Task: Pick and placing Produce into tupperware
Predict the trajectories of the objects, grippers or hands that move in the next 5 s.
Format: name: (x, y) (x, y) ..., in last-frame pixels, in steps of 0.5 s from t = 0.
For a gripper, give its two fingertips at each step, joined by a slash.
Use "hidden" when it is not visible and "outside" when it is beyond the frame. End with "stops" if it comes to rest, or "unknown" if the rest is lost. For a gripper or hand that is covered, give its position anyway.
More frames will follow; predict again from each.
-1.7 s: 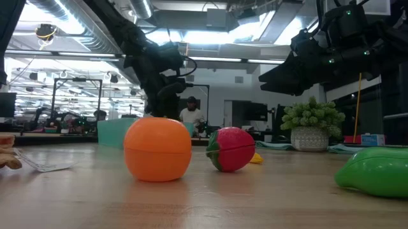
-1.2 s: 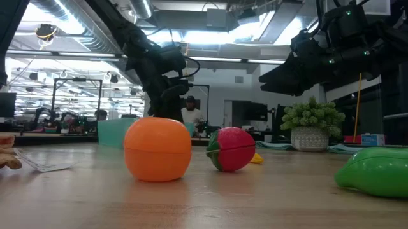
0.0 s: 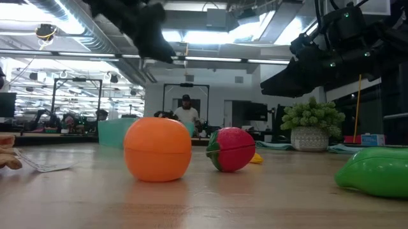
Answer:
small yellow toy produce: (251, 158) (251, 158) (251, 158) (251, 158) (251, 158) (251, 158) (251, 158) (251, 158) (239, 129) (228, 101) (217, 72)
robot's left gripper: (172, 63)/(174, 57) (150, 50)/(148, 41) (144, 42)/(136, 30) (131, 44)/(118, 30) (129, 44)/(116, 30) (129, 45)/(116, 31) (129, 45)/(116, 31) (129, 45)/(116, 31) (129, 45)/(116, 31) (129, 45)/(116, 31) (133, 36)/(121, 22)
robot's right gripper: (261, 86)/(262, 92) (262, 85)/(261, 92) (272, 84)/(263, 92) (275, 82)/(269, 90) (264, 129)/(265, 132) (240, 162)/(249, 163) (241, 170)/(249, 168) (246, 172)/(250, 170) (247, 169)/(249, 168) (235, 133)/(235, 133) (217, 74)/(217, 74)

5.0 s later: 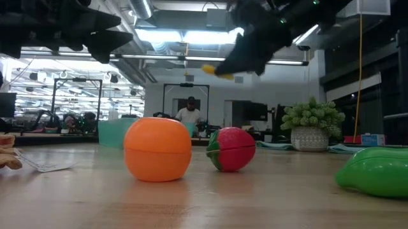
small yellow toy produce: (217, 72) (207, 56) (197, 40) (186, 24) (187, 26) (188, 28) (188, 32) (186, 36) (177, 46) (164, 73) (153, 84)
robot's left gripper: (133, 36)/(121, 22) (142, 38)/(135, 26) (146, 40)/(140, 28) (168, 27)/(165, 16) (188, 22)/(186, 11) (190, 21)/(189, 14) (190, 20)/(190, 19) (189, 24)/(189, 23) (178, 35)/(178, 35) (167, 67)/(168, 67) (157, 81)/(157, 81)
robot's right gripper: (217, 74)/(217, 74) (192, 39)/(192, 39) (186, 26)/(186, 26) (186, 26)/(186, 26) (185, 22)/(185, 22) (185, 23)/(185, 23) (185, 26)/(185, 28) (184, 27)/(186, 40) (184, 41)/(190, 53) (190, 72)/(198, 79) (205, 86)/(220, 87)

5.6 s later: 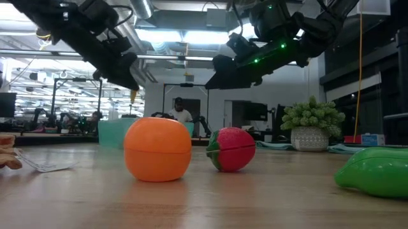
small yellow toy produce: (133, 94) (121, 93) hidden hidden hidden hidden hidden hidden hidden hidden hidden
robot's left gripper: (138, 89)/(138, 89) (127, 91)/(127, 91) (126, 100)/(126, 100) (127, 115)/(127, 115) (123, 126)/(123, 126) (120, 124)/(123, 125) (147, 75)/(149, 74) (155, 54)/(154, 51) (134, 36)/(130, 33) (123, 33)/(120, 31) (134, 32)/(113, 17)
robot's right gripper: (206, 88)/(220, 89) (207, 87)/(220, 87) (206, 86)/(218, 87) (206, 86)/(218, 87) (206, 87)/(218, 87) (205, 86)/(217, 86) (210, 50)/(218, 53) (241, 33)/(234, 46) (290, 41)/(271, 55) stops

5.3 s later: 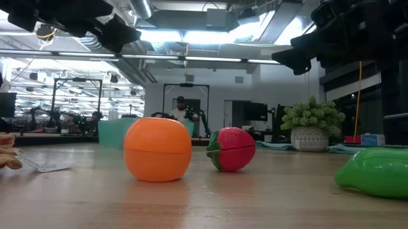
robot's left gripper: (139, 35)/(111, 12) (153, 49)/(124, 25) (152, 30)/outside outside (175, 42)/outside (188, 57)/(166, 24) (180, 69)/(158, 42) (160, 120)/(136, 119) (171, 140)/(156, 145) (173, 157)/(158, 171) (171, 166)/(157, 182)
robot's right gripper: (291, 41)/(272, 56) (291, 42)/(273, 58) (304, 41)/(279, 59) (338, 14)/(297, 40) outside/(310, 32) outside/(311, 31) outside/(312, 31) outside/(327, 21) stops

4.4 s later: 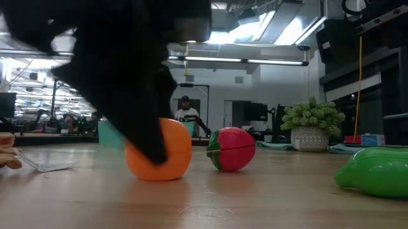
plastic toy orange: (157, 149) (157, 149) (158, 149) (157, 96) (155, 31) hidden (136, 4) (129, 7) (143, 29) (151, 53) (151, 68)
robot's left gripper: (174, 146)/(161, 155) (171, 165)/(157, 182) (169, 168)/(159, 179) (162, 160)/(150, 169) (166, 64)/(154, 45) outside (155, 24)/(144, 1) (150, 14)/outside (159, 36)/(155, 23) (162, 62)/(170, 56) (154, 75)/(164, 73)
robot's right gripper: outside/(329, 21) outside/(329, 23) outside/(329, 24) outside/(330, 26) outside/(330, 28) outside/(330, 28) outside/(330, 27) outside/(328, 17) outside/(302, 23) (323, 9)/(293, 32) (295, 31)/(278, 45)

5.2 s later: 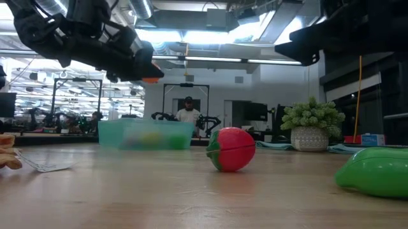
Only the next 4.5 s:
plastic toy orange: (150, 73) (149, 78) (147, 87) (146, 86) (146, 95) (152, 113) (152, 116) (149, 126) stops
robot's left gripper: (153, 77)/(163, 75) (150, 83)/(161, 82) (149, 96)/(158, 97) (145, 91)/(152, 92) (144, 103)/(151, 104) (154, 120)/(160, 122) (155, 120)/(161, 121) (155, 132)/(162, 134) stops
robot's right gripper: (290, 35)/(275, 48) (284, 40)/(273, 51) (285, 46)/(273, 56) (286, 47)/(273, 57) (286, 48)/(274, 58) (286, 48)/(274, 58) stops

